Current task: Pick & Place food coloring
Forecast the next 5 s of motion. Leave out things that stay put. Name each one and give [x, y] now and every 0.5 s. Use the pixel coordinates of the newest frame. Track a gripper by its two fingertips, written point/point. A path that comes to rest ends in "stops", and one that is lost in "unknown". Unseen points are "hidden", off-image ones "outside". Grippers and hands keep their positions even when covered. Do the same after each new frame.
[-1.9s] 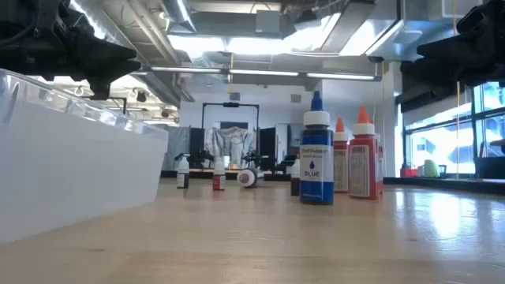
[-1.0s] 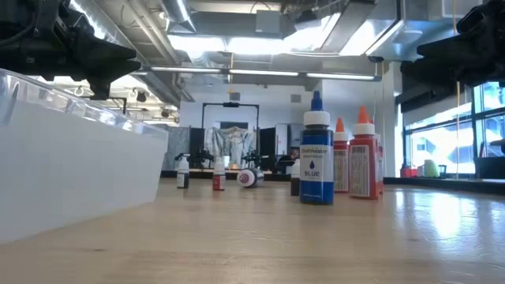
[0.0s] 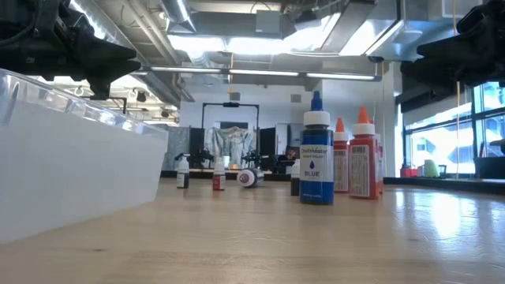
robot's left gripper: [141, 65]/[137, 56] [141, 66]/[137, 56] [141, 66]/[137, 56] [141, 66]/[137, 56] [141, 66]/[137, 56] [141, 65]/[137, 56] [142, 67]/[138, 57] [142, 67]/[138, 58] [141, 65]/[136, 56] [142, 68]/[133, 52] [130, 112]/[137, 102]
robot's right gripper: [415, 52]/[399, 69] [415, 52]/[400, 69] [415, 52]/[399, 69] [415, 52]/[399, 69] [412, 62]/[399, 63] [413, 51]/[399, 72] [417, 49]/[400, 71] [417, 50]/[400, 70] [408, 57]/[397, 74] [404, 60]/[396, 75] [404, 60]/[396, 75]

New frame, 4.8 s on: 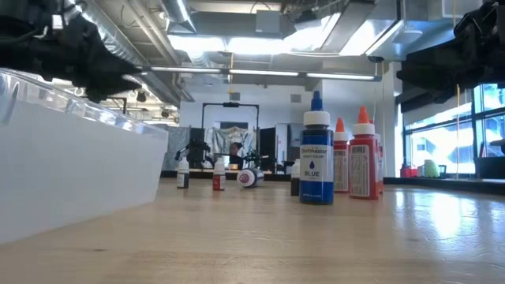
small dark food coloring bottle with white cap: hidden hidden hidden hidden hidden hidden hidden [135, 109] [128, 91] hidden hidden
robot's left gripper: [142, 91]/[142, 78] [114, 123]/[123, 121] [88, 145]/[99, 149] [87, 157]/[99, 161] [84, 162]/[94, 167] [93, 166]/[100, 169] [94, 166]/[96, 167] [140, 119]/[140, 119] [133, 88]/[129, 85] [96, 69]/[89, 63] [71, 134]/[63, 133]

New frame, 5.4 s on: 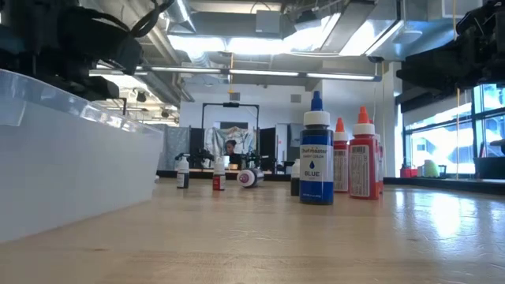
robot's left gripper: [55, 161]/[45, 162] [60, 161]/[43, 162] [63, 147]/[45, 147] [140, 86]/[132, 90] [161, 58]/[158, 63] [158, 64]/[153, 66] [158, 56]/[150, 51] [144, 60]/[122, 49] [138, 67]/[122, 54] [97, 106]/[114, 106] [103, 110]/[120, 110]
robot's right gripper: [403, 62]/[395, 74] [403, 62]/[395, 74] [403, 62]/[395, 74] [403, 64]/[395, 73] [403, 67]/[396, 70] [413, 57]/[399, 66] [432, 42]/[407, 64] [432, 42]/[408, 66] [440, 38]/[413, 65] [422, 48]/[403, 67] [421, 45]/[402, 64]

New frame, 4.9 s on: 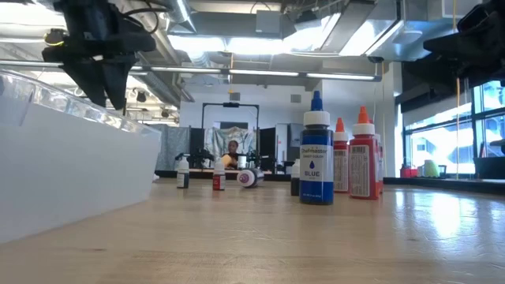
robot's left gripper: [104, 109]/[120, 109] [63, 139]/[85, 143] [48, 158]/[68, 161] [45, 175]/[66, 177] [50, 175]/[65, 177] [47, 176]/[62, 178] [49, 177]/[65, 179] [52, 177]/[69, 179] [53, 187]/[65, 188] [103, 149]/[111, 148] [94, 95]/[94, 92]

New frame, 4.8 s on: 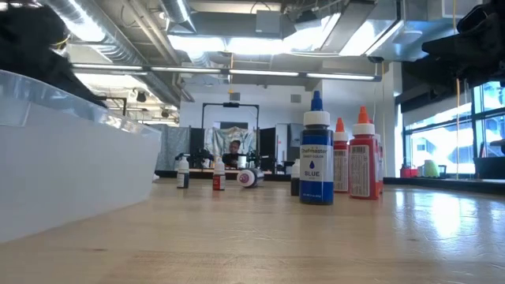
small dark food coloring bottle with white cap: hidden hidden hidden hidden hidden [96, 57] [105, 43] hidden hidden hidden hidden
robot's left gripper: [102, 111]/[105, 108] [84, 114]/[83, 110] [79, 136]/[78, 133] [81, 138]/[81, 135] [91, 111]/[90, 107] [107, 52]/[108, 49] [116, 42]/[118, 39] [129, 36]/[132, 32] outside outside outside
robot's right gripper: [420, 49]/[402, 68] [420, 48]/[402, 69] [419, 49]/[401, 69] [419, 49]/[401, 68] [427, 14]/[404, 38] [414, 29]/[394, 50] [401, 23]/[380, 45] [349, 9]/[332, 26] [284, 12]/[283, 19] [277, 0]/[280, 6] outside

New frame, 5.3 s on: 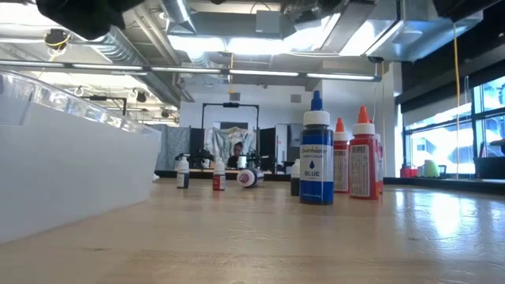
robot's left gripper: outside outside outside outside outside outside outside outside outside [220, 11]/outside [229, 36]/[225, 18]
robot's right gripper: outside outside outside outside outside outside outside outside outside [245, 35]/[247, 39] [245, 39]/[247, 43]

